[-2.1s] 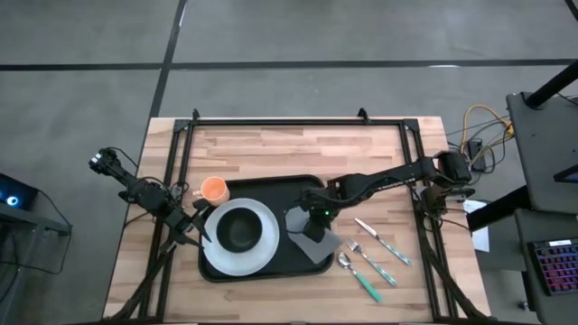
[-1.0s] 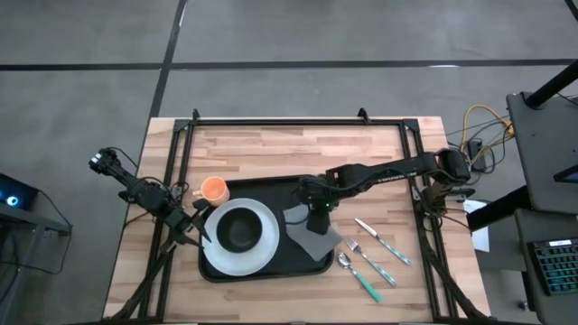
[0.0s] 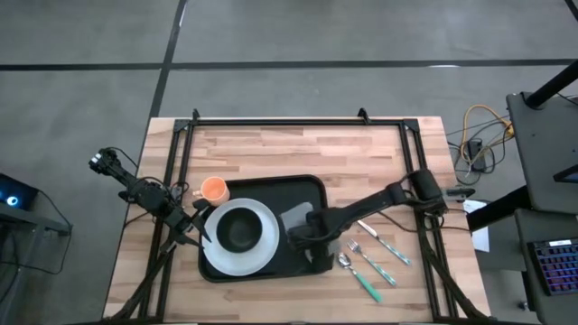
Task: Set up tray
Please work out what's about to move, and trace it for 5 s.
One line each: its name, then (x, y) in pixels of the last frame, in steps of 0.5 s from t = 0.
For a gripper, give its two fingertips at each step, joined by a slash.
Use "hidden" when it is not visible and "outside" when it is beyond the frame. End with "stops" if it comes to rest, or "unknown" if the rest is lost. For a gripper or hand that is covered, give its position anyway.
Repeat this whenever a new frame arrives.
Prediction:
robot's right gripper: (314, 251)/(314, 245) (307, 252)/(306, 245) (300, 228)/(299, 222) (302, 222)/(302, 217) (301, 220)/(301, 215) (303, 214)/(307, 208) (303, 217)/(307, 212) (305, 214)/(305, 213) (296, 211)/(296, 211) (302, 202)/(302, 202) (312, 202)/(312, 202)

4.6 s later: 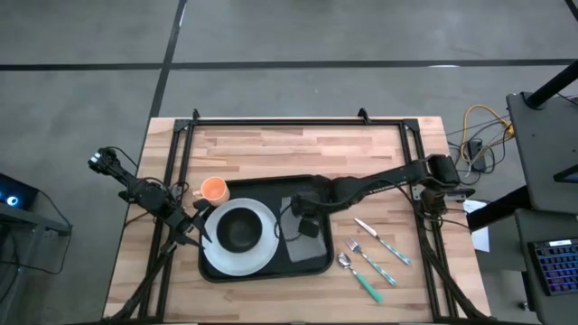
robot's right gripper: (305, 207)/(305, 207) (312, 202)/(312, 202) (311, 206)/(313, 200) (304, 216)/(305, 209) (306, 216)/(307, 211) (300, 213)/(302, 208) (303, 217)/(305, 213) (309, 231)/(312, 227) (320, 239)/(322, 236) (350, 245)/(353, 242) (357, 259)/(360, 257)

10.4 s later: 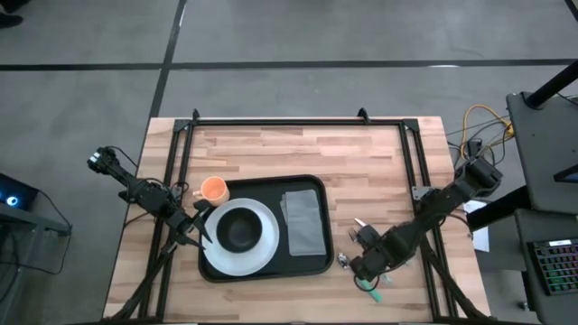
fork with patterned teal handle: (369, 255) (357, 247) (329, 235) (301, 226) (294, 224) (295, 225) (296, 225) (296, 225) (296, 223) (301, 224) (303, 226)
robot's right gripper: (370, 259)/(370, 259) (356, 250)/(357, 250) (330, 238)/(331, 238) (296, 228)/(297, 228) (292, 224)/(292, 224) (295, 227)/(295, 227) (292, 226)/(297, 226) (293, 226)/(296, 226) (293, 225)/(293, 225) (300, 224)/(301, 224) (302, 227)/(303, 227)

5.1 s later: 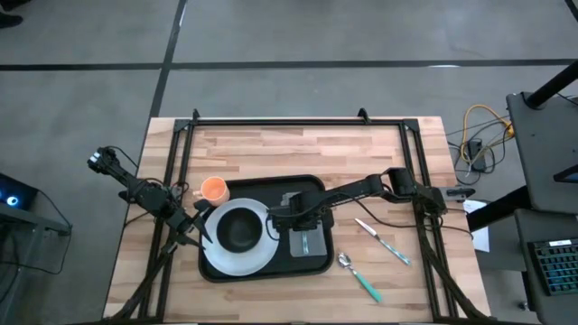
robot's right gripper: (302, 227)/(304, 227) (301, 227)/(306, 226) (297, 222)/(302, 221) (292, 232)/(296, 231) (318, 268)/(322, 265) (346, 283)/(351, 278) (357, 278)/(360, 275) (358, 277)/(365, 271) (358, 284)/(365, 277) (359, 282)/(364, 277) (363, 281)/(364, 280)

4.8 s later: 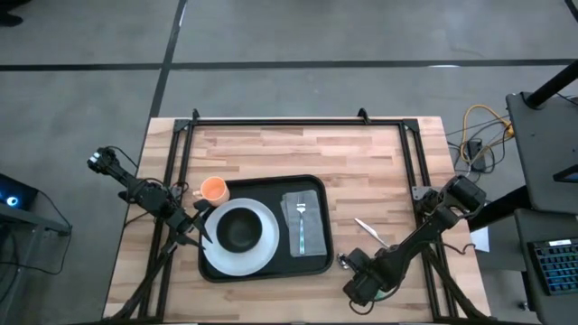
spoon with teal handle: (360, 275) (362, 274) (363, 272) (364, 270) (341, 253) (313, 237) (295, 225) stops
robot's right gripper: (361, 281)/(365, 277) (364, 281)/(365, 280) (364, 282)/(365, 281) (364, 275)/(365, 275) (342, 258)/(344, 258) (314, 242)/(316, 242) (293, 227)/(295, 227) (292, 228)/(294, 228) stops

